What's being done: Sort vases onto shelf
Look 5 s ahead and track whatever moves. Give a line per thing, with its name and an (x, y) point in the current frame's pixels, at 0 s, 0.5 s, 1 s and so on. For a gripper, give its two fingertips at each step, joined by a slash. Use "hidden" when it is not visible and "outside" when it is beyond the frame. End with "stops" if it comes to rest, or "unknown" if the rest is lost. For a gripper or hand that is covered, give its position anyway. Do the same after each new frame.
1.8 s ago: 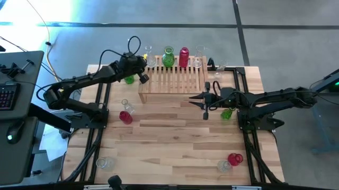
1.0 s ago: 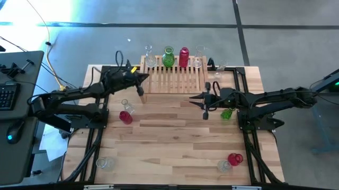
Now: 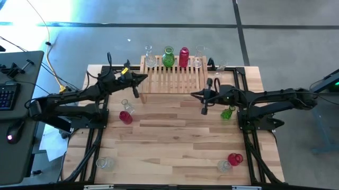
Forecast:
robot's left gripper: (148, 75)/(148, 75) (148, 76)/(148, 76) (149, 78)/(149, 78) (148, 82)/(148, 82) (144, 85)/(144, 85) (143, 84)/(143, 84) (142, 82)/(142, 82) stops
robot's right gripper: (190, 94)/(190, 94) (191, 91)/(191, 91) (191, 97)/(191, 97) (191, 96)/(191, 96) (191, 97)/(191, 97) (196, 97)/(196, 97) (213, 86)/(213, 86) (218, 79)/(222, 77) (219, 68)/(228, 67) stops

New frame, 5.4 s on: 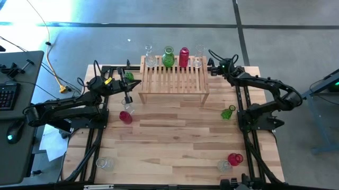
clear glass vase: hidden hidden (227, 69) (204, 68) (200, 66) stops
robot's right gripper: (220, 67)/(224, 66) (223, 66)/(227, 66) (227, 63)/(231, 62) (203, 69)/(207, 67) (200, 66)/(204, 64) (198, 65)/(202, 63) (197, 66)/(204, 62) (199, 64)/(206, 60) (206, 65)/(213, 59) (203, 79)/(204, 78) (203, 76)/(203, 76)

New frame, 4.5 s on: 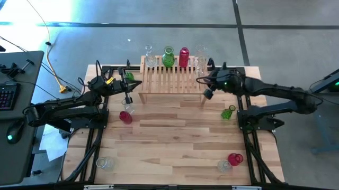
robot's left gripper: (142, 81)/(142, 81) (142, 81)/(142, 81) (142, 82)/(142, 82) (142, 82)/(142, 82) (143, 88)/(143, 88) (144, 90)/(144, 90) (146, 99)/(146, 99) (130, 110)/(131, 112) (121, 110)/(124, 117) (120, 110)/(124, 117) (123, 112)/(125, 117)
robot's right gripper: (203, 79)/(204, 78) (203, 76)/(203, 76) (201, 74)/(201, 74) (201, 81)/(201, 81) (194, 99)/(195, 99) (185, 104)/(185, 104) (180, 110)/(180, 110) (180, 111)/(180, 111) (180, 118)/(180, 118) (181, 123)/(181, 123) (181, 123)/(181, 123)

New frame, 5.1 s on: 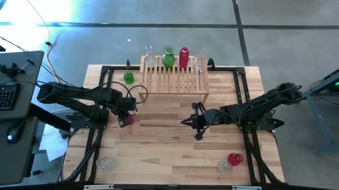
red glass vase: (127, 119) (145, 121) (159, 121) (161, 118) (160, 118) stops
robot's left gripper: (124, 113)/(126, 117) (140, 115)/(141, 119) (158, 115)/(158, 119) (161, 111)/(160, 117) (162, 108)/(162, 115) (159, 110)/(158, 117) (150, 107)/(150, 111) (147, 103)/(147, 106) stops
robot's right gripper: (181, 123)/(181, 123) (182, 123)/(182, 123) (185, 124)/(185, 124) (185, 128)/(185, 128) (185, 126)/(185, 126) (182, 126)/(182, 123) (167, 128)/(168, 118) (155, 121)/(158, 111) (155, 118)/(159, 110) (154, 118)/(158, 110) (155, 116)/(156, 113)

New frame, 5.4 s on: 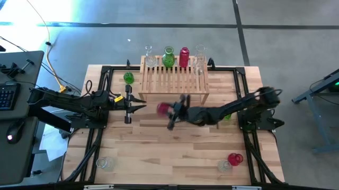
red glass vase: (163, 109) (180, 78) (183, 74) (185, 71) (185, 71) (185, 71) (185, 71) (186, 71) (186, 70) stops
robot's right gripper: (160, 106)/(162, 103) (178, 73)/(181, 72) (183, 66)/(185, 65) (183, 65)/(187, 64) (182, 66)/(188, 64) (181, 67)/(189, 64) (179, 79)/(184, 76) (182, 78)/(182, 78) (183, 75)/(183, 75) (187, 75)/(187, 75) (187, 73)/(187, 73)

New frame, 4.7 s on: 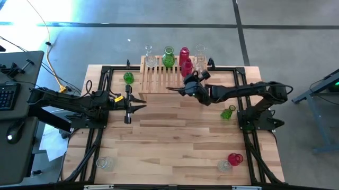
robot's right gripper: (187, 74)/(187, 74) (188, 74)/(188, 74) (189, 72)/(189, 72) (188, 72)/(188, 71) (191, 75)/(191, 75) (191, 72)/(191, 72) (189, 71)/(189, 71) (183, 85)/(183, 85) (185, 119)/(185, 119) (187, 125)/(187, 125) (196, 120)/(196, 120)

